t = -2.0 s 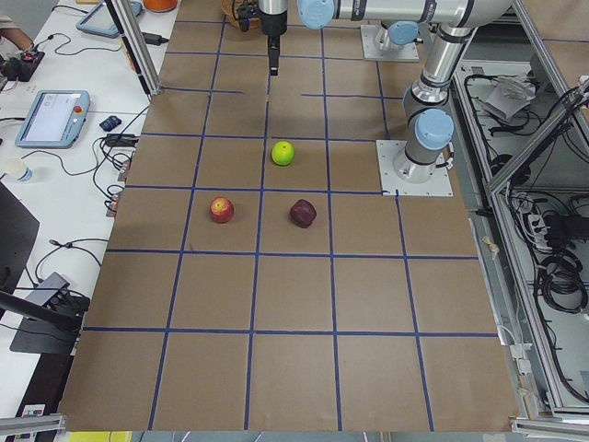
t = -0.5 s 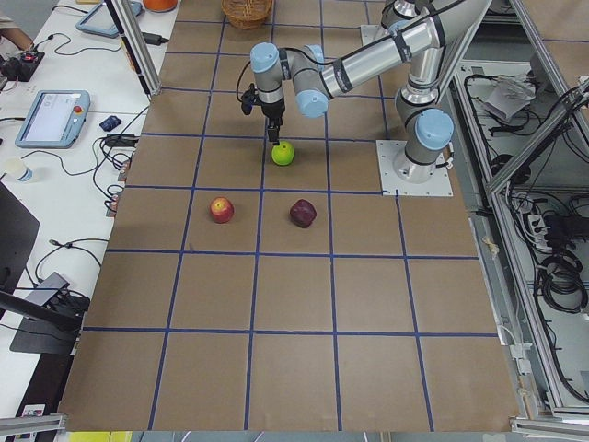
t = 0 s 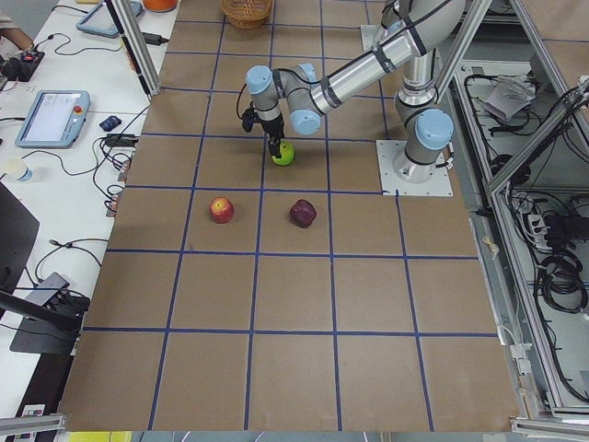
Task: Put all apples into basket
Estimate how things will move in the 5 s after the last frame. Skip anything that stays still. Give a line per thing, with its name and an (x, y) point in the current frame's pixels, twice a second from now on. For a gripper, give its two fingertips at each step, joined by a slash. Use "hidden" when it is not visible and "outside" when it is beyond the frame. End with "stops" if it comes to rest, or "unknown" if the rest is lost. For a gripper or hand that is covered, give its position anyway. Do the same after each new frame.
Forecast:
green apple: (283, 153) (276, 144) (269, 135) (267, 119) (267, 97) (267, 90) stops
robot's left gripper: (279, 158)/(282, 139) (282, 166)/(284, 148) (275, 158)/(275, 141) (260, 119)/(257, 103) (269, 101)/(265, 87) (269, 98)/(265, 83) (264, 88)/(260, 72) (258, 109)/(259, 92) (255, 151)/(260, 132) (222, 184)/(232, 166) (216, 212)/(227, 193)
robot's right gripper: outside outside outside outside outside outside (285, 2)/outside (273, 19)/(276, 8) (266, 51)/(269, 38) (264, 75)/(268, 62) (265, 91)/(269, 78)

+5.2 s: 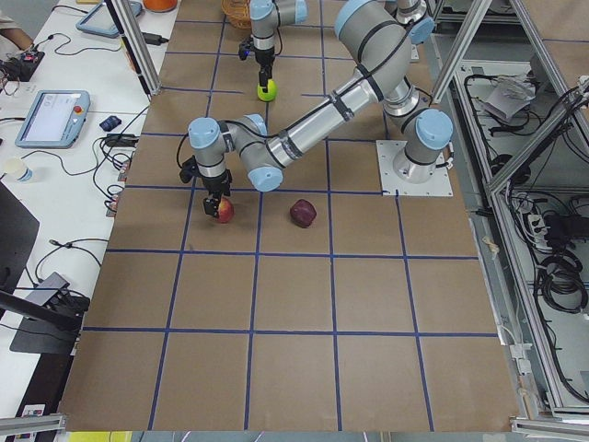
green apple: (267, 90) (265, 79) (264, 69) (262, 61) hidden hidden hidden hidden hidden hidden hidden
red-yellow apple: (222, 210) (226, 191) (230, 172) (237, 152) (250, 127) (263, 103) (273, 86) stops
robot's left gripper: (217, 216)/(227, 196) (220, 220)/(230, 200) (226, 199)/(233, 183) (236, 158)/(239, 143) (247, 114)/(247, 101) (268, 91)/(268, 79) (274, 94)/(274, 80) (265, 89)/(264, 74) (272, 107)/(276, 90) (288, 146)/(295, 126) (293, 197)/(305, 176)
robot's right gripper: (266, 93)/(270, 80) (266, 99)/(270, 86) (263, 97)/(267, 85) (256, 58)/(262, 46) (248, 16)/(254, 6) outside outside outside outside outside (253, 0)/outside

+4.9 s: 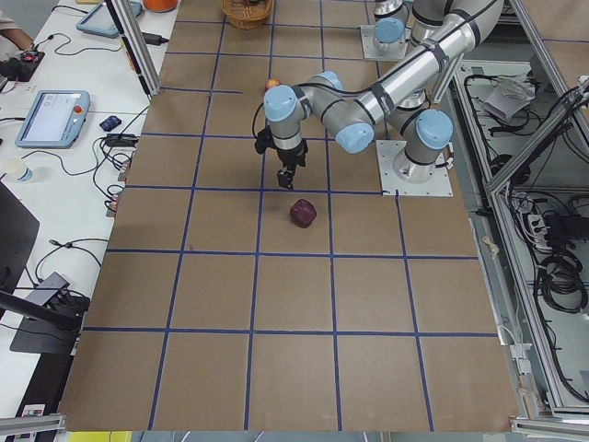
dark red apple: (303, 213) (303, 213) (304, 213) (303, 213) (297, 191) (291, 160) (284, 131) (275, 103) (271, 91) stops
robot's left gripper: (291, 187)/(302, 166) (298, 213)/(313, 194) (298, 219)/(313, 200) (296, 222)/(308, 206) (288, 205)/(298, 189) (286, 171)/(291, 154) (284, 137)/(286, 122) (277, 111)/(277, 97) (267, 98)/(269, 85) (267, 97)/(269, 84) (264, 87)/(267, 71)
robot's right gripper: outside (251, 25)/(253, 14) (259, 60)/(265, 48) (267, 83)/(273, 69) (269, 91)/(275, 78) (272, 97)/(277, 84) (272, 96)/(276, 85) (260, 58)/(266, 48) (254, 11)/(259, 2) outside (251, 0)/outside

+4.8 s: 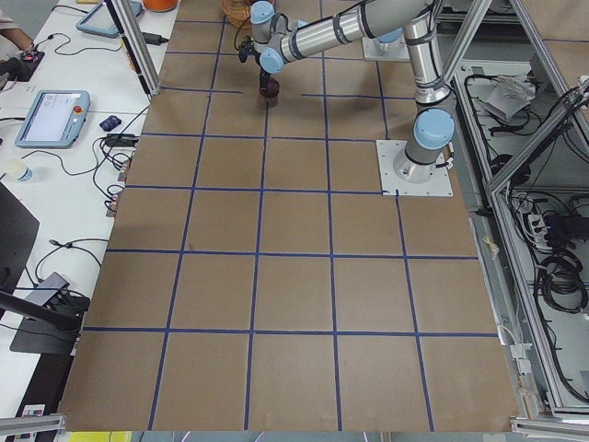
robot's left gripper: (265, 92)/(268, 77) (267, 84)/(269, 67) (290, 79)/(292, 62) (287, 78)/(289, 61) (278, 75)/(280, 57) stops
robot's right gripper: outside (251, 5)/outside (252, 9)/outside (252, 3)/outside (251, 4)/outside (254, 36)/(259, 24) (259, 68)/(263, 55) (263, 85)/(267, 72) (266, 92)/(270, 80) (267, 95)/(271, 83) (264, 87)/(267, 77)

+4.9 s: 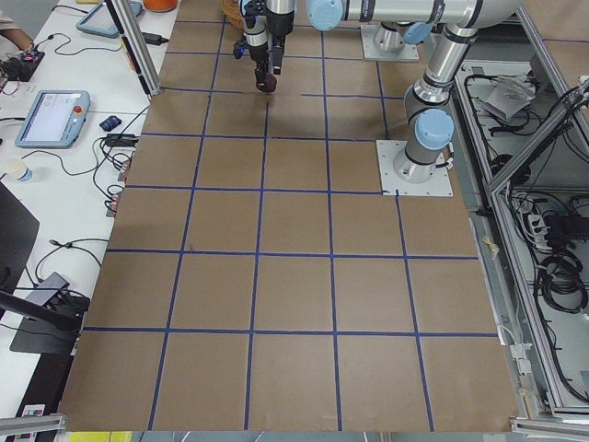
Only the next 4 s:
robot's right gripper: (264, 90)/(267, 80) (258, 52)/(263, 43) (256, 9)/outside (247, 4)/outside (248, 11)/(249, 2) (250, 14)/(251, 4) (254, 3)/outside outside outside

